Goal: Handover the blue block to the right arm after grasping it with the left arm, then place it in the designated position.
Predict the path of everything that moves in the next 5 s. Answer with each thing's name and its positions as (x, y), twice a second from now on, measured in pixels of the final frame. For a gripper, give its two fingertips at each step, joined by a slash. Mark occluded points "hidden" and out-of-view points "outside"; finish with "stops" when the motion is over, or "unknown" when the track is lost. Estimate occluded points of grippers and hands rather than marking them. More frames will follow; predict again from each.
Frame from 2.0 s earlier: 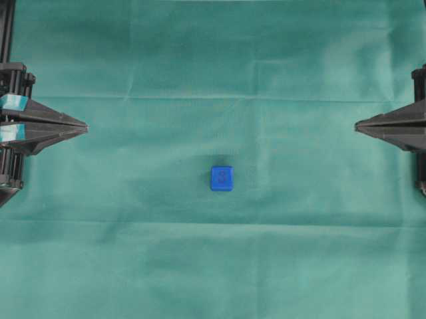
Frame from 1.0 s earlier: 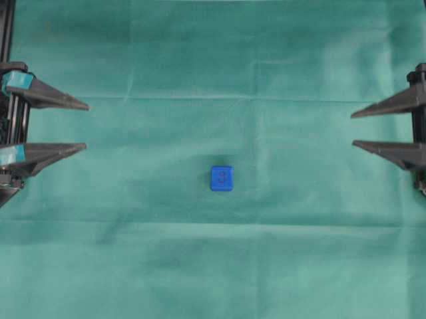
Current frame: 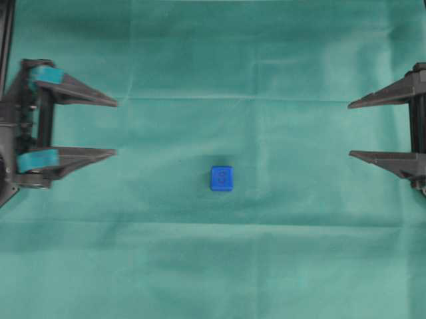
robot's left gripper: (118, 97)/(113, 159) (198, 97)/(196, 159) (223, 98)/(223, 160) (231, 111)/(232, 171) (230, 118)/(231, 176) (230, 118)/(231, 176) (230, 118)/(231, 176) (231, 118)/(231, 176) (226, 126)/(227, 181) (228, 145)/(228, 193) (231, 155)/(232, 199)
robot's right gripper: (358, 160)/(352, 99) (357, 160)/(351, 100) (357, 160)/(351, 99) (356, 160)/(350, 100) (355, 161)/(349, 100) (353, 161)/(347, 101) (353, 161)/(348, 101) (353, 161)/(347, 101) (353, 161)/(347, 101) (351, 162)/(345, 102) (347, 163)/(342, 104)

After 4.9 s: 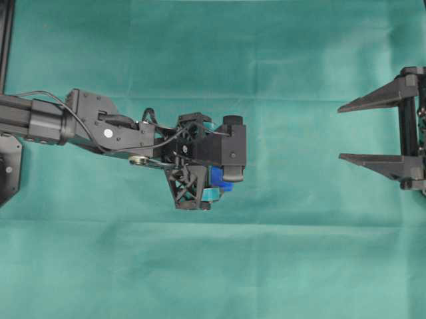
blue block: (222, 179) (222, 179) (222, 178) (222, 178) (221, 173) (223, 162) (219, 150) stops
robot's left gripper: (231, 154)/(232, 198) (231, 161)/(232, 203) (233, 163)/(234, 201) (233, 173)/(234, 192) (232, 168)/(233, 189) (239, 151)/(239, 175) (234, 136)/(235, 163) stops

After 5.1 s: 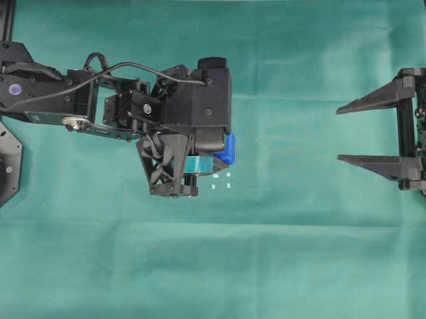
blue block: (218, 148) (219, 142) (206, 134) (193, 126) stops
robot's left gripper: (234, 136)/(234, 163) (235, 132)/(235, 160) (221, 116)/(221, 146) (209, 112)/(208, 143) stops
robot's right gripper: (345, 164)/(340, 105) (345, 164)/(340, 105) (345, 164)/(340, 105) (345, 164)/(340, 104) (345, 164)/(340, 105) (345, 161)/(342, 96) (345, 153)/(354, 97) (340, 156)/(353, 116) (338, 156)/(350, 118) (335, 158)/(346, 120) (295, 156)/(297, 117)

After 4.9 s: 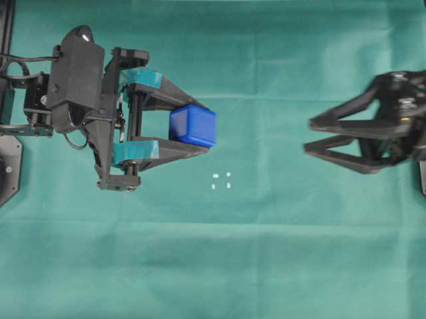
blue block: (193, 126) (193, 126) (193, 126) (193, 126) (195, 124) (195, 124) (195, 123) (204, 121) (241, 118) (250, 122) (250, 128)
robot's left gripper: (209, 112)/(208, 143) (209, 112)/(208, 143) (209, 112)/(209, 143) (210, 113)/(209, 143) (210, 113)/(209, 143) (210, 113)/(209, 143) (210, 105)/(209, 154) (209, 100)/(207, 165) (192, 101)/(189, 165) stops
robot's right gripper: (309, 156)/(314, 117) (242, 157)/(235, 121) (191, 158)/(175, 127) (184, 152)/(164, 122) (184, 140)/(170, 120) (185, 140)/(170, 119) (185, 140)/(170, 119) (190, 138)/(175, 117) (237, 137)/(227, 114) (239, 146)/(230, 107) (235, 153)/(232, 106)

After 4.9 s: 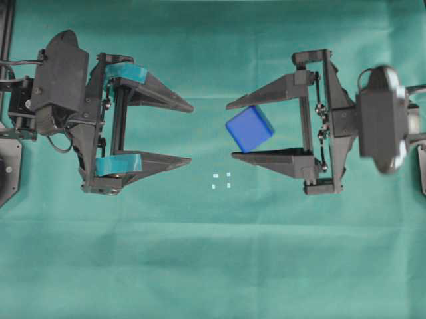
blue block: (250, 128) (250, 128) (250, 128) (250, 128) (250, 128) (256, 129) (261, 130) (260, 136) (237, 155) (221, 167) (216, 172)
robot's right gripper: (236, 153)/(232, 105) (235, 152)/(233, 106) (235, 152)/(233, 106) (235, 152)/(233, 106) (236, 152)/(233, 106) (236, 151)/(235, 105) (249, 151)/(252, 111) (246, 155)/(249, 116) (220, 173)/(222, 137) (206, 186)/(208, 156) (202, 190)/(204, 162)

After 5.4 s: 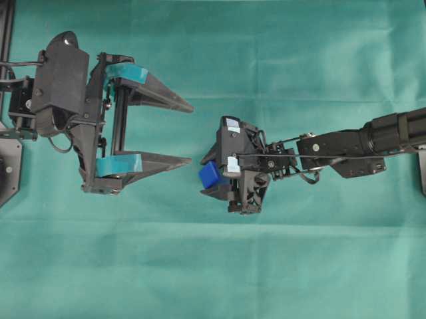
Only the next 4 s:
blue block: (213, 174) (213, 174) (217, 174) (224, 175) (230, 175) stops
robot's right gripper: (199, 193)/(202, 165) (199, 193)/(202, 165) (198, 197)/(201, 160) (198, 193)/(202, 156) (216, 165)/(220, 119) (247, 139)/(251, 85) (261, 133)/(264, 76) stops

